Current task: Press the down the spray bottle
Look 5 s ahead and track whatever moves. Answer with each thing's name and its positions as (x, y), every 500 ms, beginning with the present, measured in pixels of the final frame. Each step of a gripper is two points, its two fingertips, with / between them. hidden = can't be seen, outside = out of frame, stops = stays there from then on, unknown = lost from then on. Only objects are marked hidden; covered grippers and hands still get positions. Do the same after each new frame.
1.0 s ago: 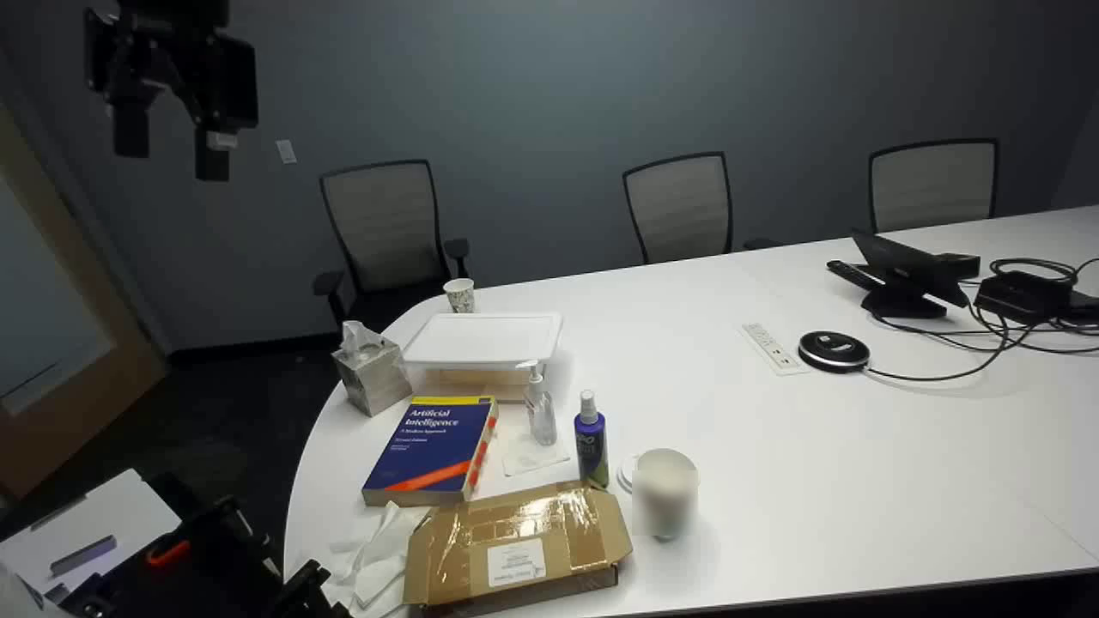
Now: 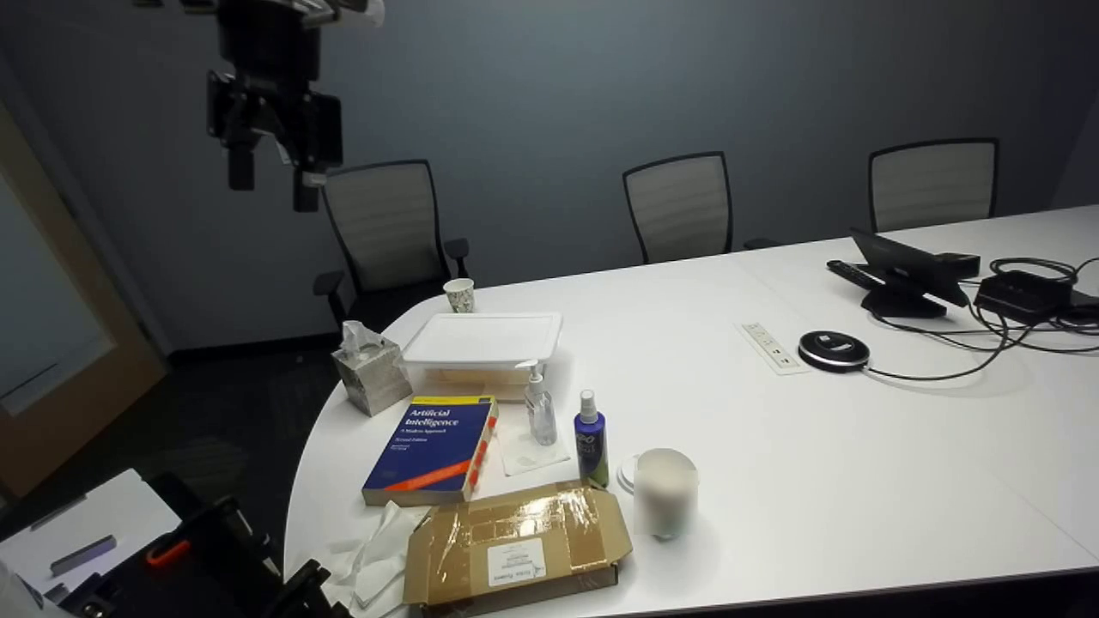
gripper: (310, 210)/(250, 190) (419, 251)/(378, 233) (491, 280)/(457, 264) (531, 307)/(501, 290) (541, 330)/(520, 316) (533, 343)/(528, 339) (531, 352)/(531, 352) (530, 362)/(530, 362) stops

